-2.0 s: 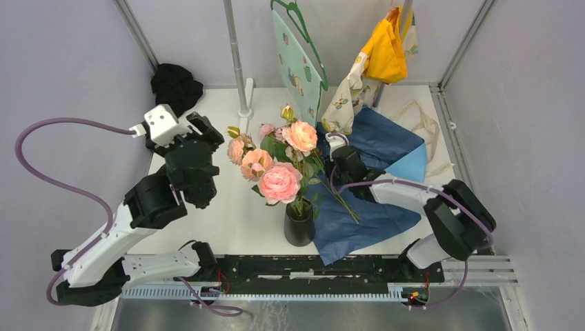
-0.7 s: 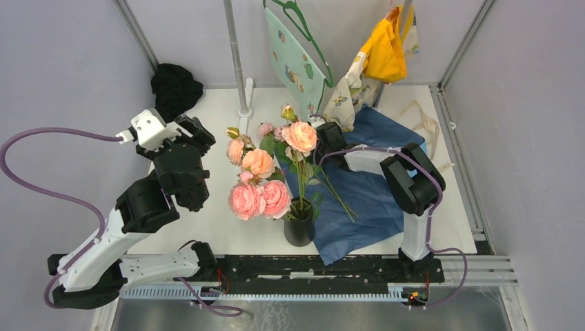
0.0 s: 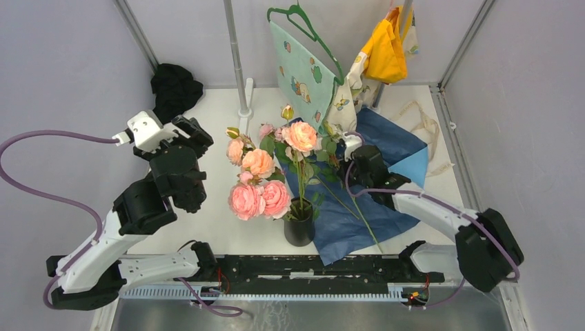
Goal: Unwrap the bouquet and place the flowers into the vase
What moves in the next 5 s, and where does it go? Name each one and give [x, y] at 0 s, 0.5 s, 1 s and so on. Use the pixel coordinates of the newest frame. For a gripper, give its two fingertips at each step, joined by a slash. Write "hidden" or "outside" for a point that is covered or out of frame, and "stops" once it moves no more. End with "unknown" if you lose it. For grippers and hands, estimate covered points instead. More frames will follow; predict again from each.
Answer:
pale pink rose stem: [340, 178] [367, 183] [377, 115] [364, 87] [337, 105] [305, 118] [289, 139] [285, 165] [295, 182] [289, 180] [288, 180]
green hanger with mint printed cloth: [304, 66] [297, 62] [299, 61] [297, 59] stops
robot's left gripper: [171, 134]/[193, 119] [170, 135]/[192, 119] [169, 135]/[191, 119] [167, 137]/[190, 121] [165, 138]/[188, 122] [164, 139]/[187, 123] [162, 140]/[184, 124] [162, 140]/[185, 124] [162, 140]/[184, 124] [158, 141]/[180, 124] [155, 141]/[178, 124]
robot's right gripper: [339, 171]/[339, 171] [364, 176]/[364, 176] [373, 131]/[373, 131] [354, 117]/[354, 117] [330, 139]/[330, 139] [300, 145]/[300, 145] [288, 162]/[288, 162] [292, 185]/[295, 169] [316, 188]/[327, 157] [330, 167]/[351, 155] [334, 169]/[349, 165]

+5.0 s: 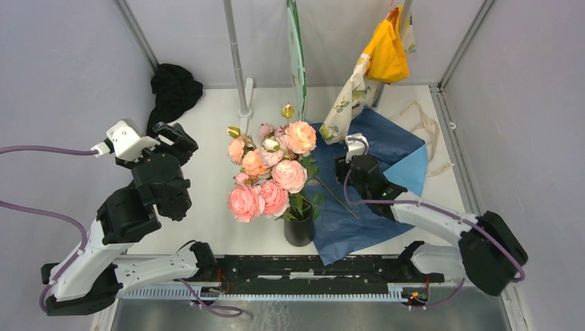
bright pink rose stem: [303, 165] [303, 165] [303, 165] [306, 165] [328, 166] [355, 167] [367, 139] [373, 102] [387, 97] [353, 108] [328, 124]
green hanger with mint printed cloth: [296, 56] [296, 56] [295, 55] [295, 55] [307, 62] [322, 71] [318, 68] [309, 62] [304, 64] stops
yellow and cream printed garment: [371, 71] [370, 67] [370, 67] [371, 67] [376, 68] [383, 69] stops
robot's right gripper: [334, 168]/[349, 163] [301, 155]/[314, 149] [297, 157]/[305, 153] [301, 155]/[301, 155] [328, 168]/[328, 168] [356, 166]/[356, 166] [382, 137]/[382, 137] [363, 110]/[363, 110] [358, 120]/[358, 120] [335, 130]/[335, 130] [311, 147]/[311, 147]

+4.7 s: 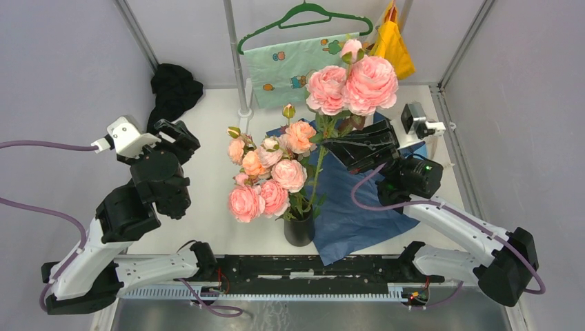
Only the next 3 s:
bright pink rose stem: [343, 114] [315, 132] [314, 149] [314, 165] [314, 172] stops
robot's left gripper: [159, 138]/[181, 122] [159, 138]/[182, 122] [162, 138]/[185, 121] [165, 137]/[189, 121] [167, 136]/[190, 121] stops
robot's right gripper: [322, 138]/[322, 138] [304, 153]/[304, 153] [296, 167]/[296, 167] [302, 189]/[304, 178] [303, 199]/[308, 172] [314, 192]/[325, 166] [356, 151]/[384, 142]

